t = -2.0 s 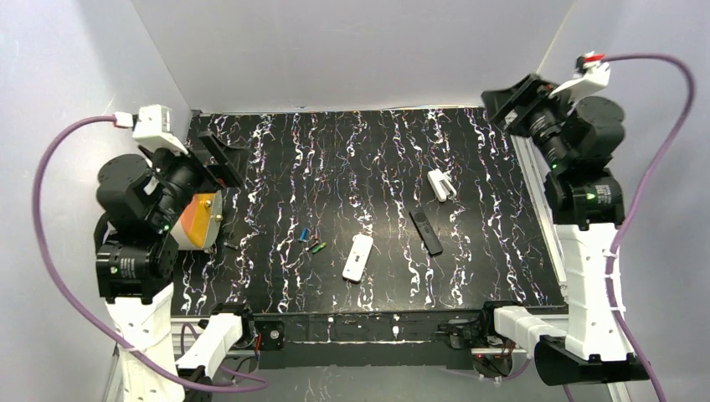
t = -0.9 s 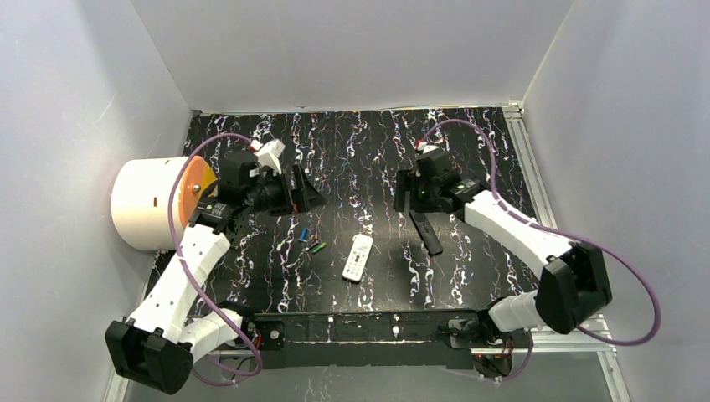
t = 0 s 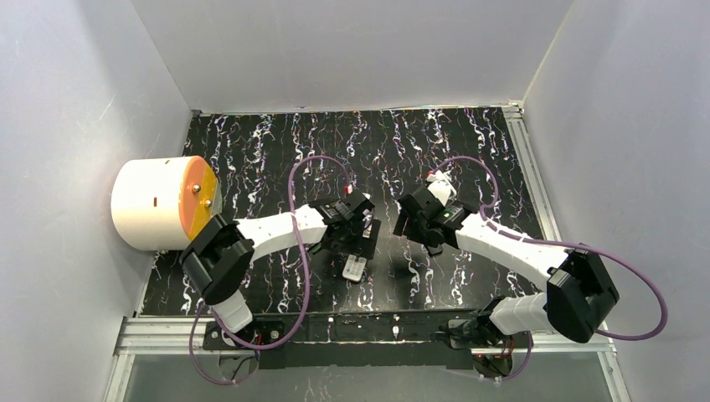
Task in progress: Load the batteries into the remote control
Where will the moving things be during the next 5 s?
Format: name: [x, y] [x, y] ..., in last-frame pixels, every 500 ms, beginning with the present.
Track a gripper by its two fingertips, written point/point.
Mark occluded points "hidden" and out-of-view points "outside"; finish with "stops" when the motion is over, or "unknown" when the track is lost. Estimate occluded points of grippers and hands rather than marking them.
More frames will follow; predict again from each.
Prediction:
white remote control: [357, 258] [357, 258] [360, 237] [373, 182] [382, 169] [373, 163] [363, 179] [350, 199] [339, 211] [335, 218] [343, 230]
gray battery cover: hidden hidden hidden hidden hidden hidden [364, 192] [356, 207] [346, 218] [344, 225] [353, 237]
robot's left gripper: [341, 251]/[370, 256] [350, 253]/[372, 259] [357, 247]/[369, 251] [375, 177]/[385, 177] [384, 172]/[390, 169] [377, 168]/[383, 164] [339, 169]/[357, 161] [334, 196]/[350, 190] [342, 217]/[346, 215] [341, 219]/[345, 217] [337, 229]/[341, 228]
robot's right gripper: [398, 230]/[420, 238] [405, 235]/[426, 244] [396, 232]/[417, 242] [371, 206]/[385, 209] [366, 190]/[369, 189] [358, 187]/[360, 186] [356, 205]/[368, 195] [354, 225]/[364, 209] [353, 238]/[361, 220] [352, 243]/[360, 224] [367, 220]/[385, 210]

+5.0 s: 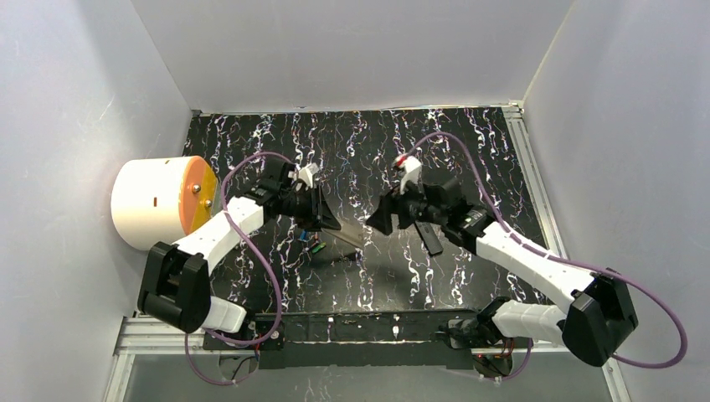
gray battery cover: [353, 237] [356, 238] [356, 239] [356, 242] [356, 242] [356, 242] [355, 238] [357, 235] [364, 230] [386, 231] [400, 232]
robot's right gripper: [365, 222]/[383, 210] [367, 233]/[373, 238] [360, 229]/[370, 237] [358, 231]/[367, 237] [356, 230]/[365, 238] [356, 231]/[366, 239] [356, 227]/[362, 237] [356, 222]/[362, 234] [363, 216]/[370, 227] [390, 223]/[402, 233] [401, 223]/[412, 227]

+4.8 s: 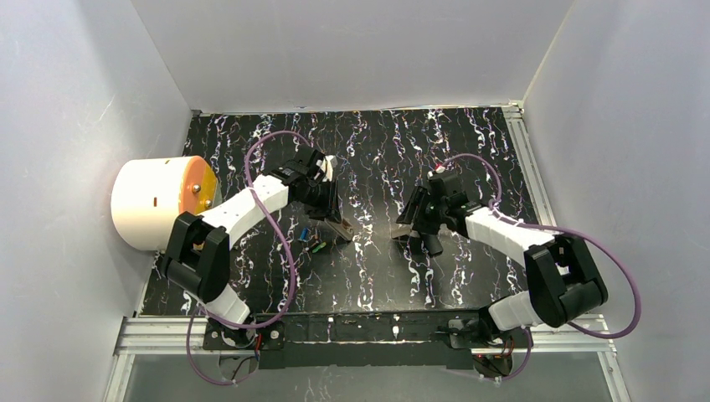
white remote control: [337, 223] [342, 221] [347, 218] [356, 212] [360, 211] [358, 199] [355, 177] [351, 170] [326, 177] [269, 200] [255, 206]
robot's left gripper: [336, 221]/[341, 221] [340, 217]/[344, 217] [341, 216]/[345, 217] [354, 204]/[356, 207] [355, 211]/[355, 215] [354, 199]/[356, 213] [355, 164]/[363, 173] [357, 156]/[357, 157] [337, 152]/[341, 153] [266, 179]/[271, 178] [251, 182]/[257, 181]
robot's right gripper: [397, 220]/[413, 227] [404, 235]/[411, 235] [392, 216]/[410, 216] [368, 225]/[382, 205] [367, 232]/[369, 216] [359, 226]/[359, 220] [355, 206]/[354, 201] [349, 196]/[348, 192] [344, 189]/[351, 182] [329, 222]/[345, 222] [322, 247]/[330, 230]

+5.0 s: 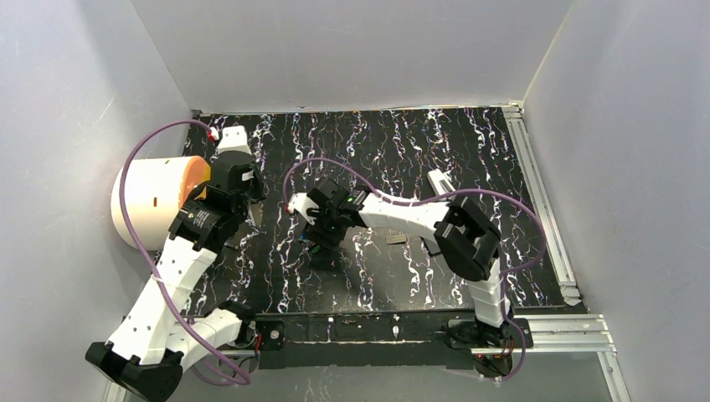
white remote control: [254, 207] [237, 200] [228, 197] [226, 197] [226, 197] [228, 195] [256, 197] [309, 207] [340, 209] [347, 203] [348, 201]
green battery: [318, 248] hidden hidden hidden hidden hidden hidden hidden [372, 187] [368, 188] [357, 193]
robot's left gripper: [249, 181]/[254, 180] [225, 172]/[231, 170] [215, 165]/[221, 163] [214, 165]/[220, 163] [211, 165]/[218, 163] [213, 165]/[220, 163] [249, 166]/[255, 165] [323, 198]/[327, 198] [345, 187]/[347, 187] [351, 184]/[353, 183] [353, 183]/[355, 182]
robot's right gripper: [324, 250]/[331, 233] [325, 259]/[327, 241] [320, 260]/[321, 243] [319, 263]/[319, 250] [316, 263]/[316, 255] [316, 258]/[316, 256] [338, 249]/[339, 248] [361, 212]/[363, 212] [375, 181]/[377, 181] [369, 181]/[371, 181] [354, 193]/[355, 192]

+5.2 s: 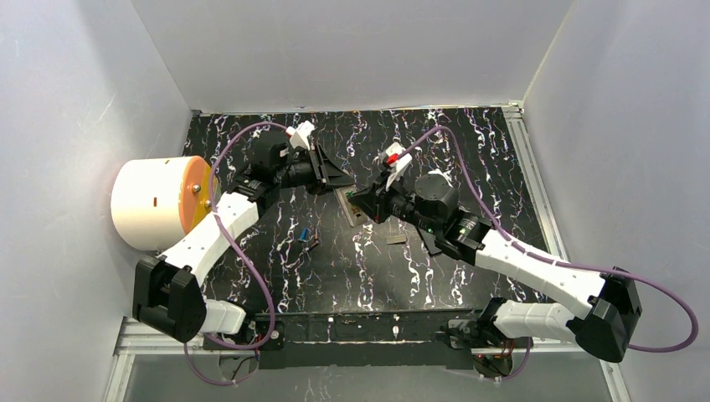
white remote control: [347, 201] [346, 203] [345, 204] [345, 203] [346, 201] [348, 194] [346, 185] stops
robot's left gripper: [352, 183]/[354, 181] [351, 186]/[353, 183] [350, 188]/[353, 185] [351, 186]/[353, 184] [351, 184]/[353, 182] [351, 176]/[353, 174] [349, 169]/[351, 166] [348, 164]/[351, 162] stops
robot's right gripper: [351, 196]/[352, 195] [350, 198]/[351, 196] [350, 203]/[355, 199] [350, 208]/[360, 199] [346, 196]/[367, 189] [360, 179]/[373, 198] [361, 172]/[366, 197] [359, 178]/[367, 202] [353, 171]/[355, 196] [352, 167]/[352, 192] [352, 171]/[351, 188]

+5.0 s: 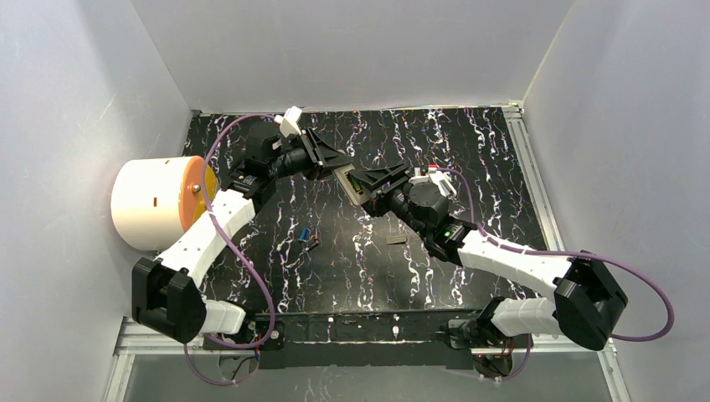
white remote control: [349, 181] [351, 183] [345, 189] [343, 199] [342, 200] [338, 201] [314, 204] [271, 207] [244, 208] stops
green battery: [355, 183] [355, 185] [350, 193] [346, 203] [344, 204] [342, 205] [319, 207] [276, 208] [252, 210] stops
robot's left gripper: [350, 163]/[352, 160] [350, 165]/[352, 162] [352, 169]/[354, 168] [351, 180]/[353, 179] [351, 181]/[352, 181] [348, 182]/[350, 182] [324, 182]/[328, 181] [264, 185]/[269, 184] [240, 183]/[246, 182] stops
robot's right gripper: [352, 171]/[351, 187] [352, 168]/[352, 190] [354, 187]/[364, 193] [344, 206]/[352, 200] [342, 205]/[348, 201] [341, 206]/[348, 202] [350, 196]/[367, 192] [319, 225]/[340, 224] [301, 231]/[318, 229] [309, 232]/[323, 229] [318, 234]/[327, 232]

